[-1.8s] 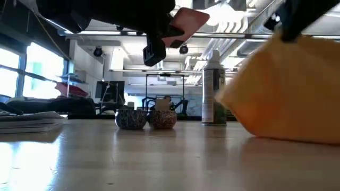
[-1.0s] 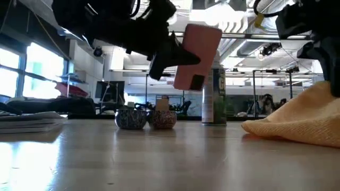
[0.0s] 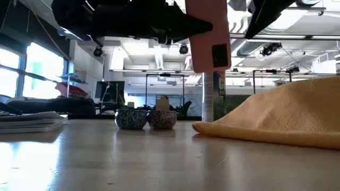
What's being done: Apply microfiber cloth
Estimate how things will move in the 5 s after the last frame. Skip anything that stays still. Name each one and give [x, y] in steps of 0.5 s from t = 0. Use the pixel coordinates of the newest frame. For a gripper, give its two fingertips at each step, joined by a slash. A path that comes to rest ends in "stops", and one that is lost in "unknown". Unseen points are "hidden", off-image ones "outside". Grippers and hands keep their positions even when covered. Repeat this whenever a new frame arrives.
pink smartphone: [208, 30] [203, 27] [198, 24] [193, 16] [189, 5] [188, 1] [189, 0] [189, 0] [190, 0] hidden [269, 29]
left gripper: [212, 27]/[209, 28] [207, 24]/[204, 25] [202, 21]/[199, 23] outside outside outside outside outside outside outside [186, 1]/[180, 0]
right gripper: [248, 39]/[248, 21] outside outside outside [227, 23]/[231, 11] [212, 20]/[212, 8] [191, 9]/[191, 3] [187, 6]/[187, 2] outside outside [277, 39]/[280, 34]

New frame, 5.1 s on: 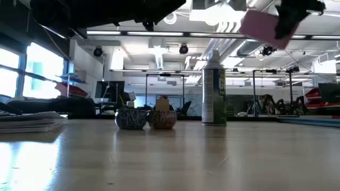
pink smartphone: [269, 29] [316, 94] [317, 98] [319, 107] [320, 115] [319, 119] [317, 126] stops
left gripper: [186, 1]/[180, 0] [186, 1]/[180, 0] [186, 1]/[180, 0] [186, 1]/[180, 0] [186, 1]/[180, 0] [186, 2]/[180, 0] [184, 2]/[177, 0] [165, 3]/[159, 0] [128, 17]/[125, 6] [108, 36]/[104, 28] [94, 47]/[91, 39]
right gripper: [277, 39]/[280, 34] [336, 101]/[338, 98] [338, 105]/[339, 100] [321, 108]/[322, 103] [315, 112]/[315, 106] [317, 113]/[315, 105] [317, 113]/[311, 100] [311, 110]/[307, 99] [265, 78]/[262, 75] [260, 54]/[261, 48] [262, 51]/[262, 43]

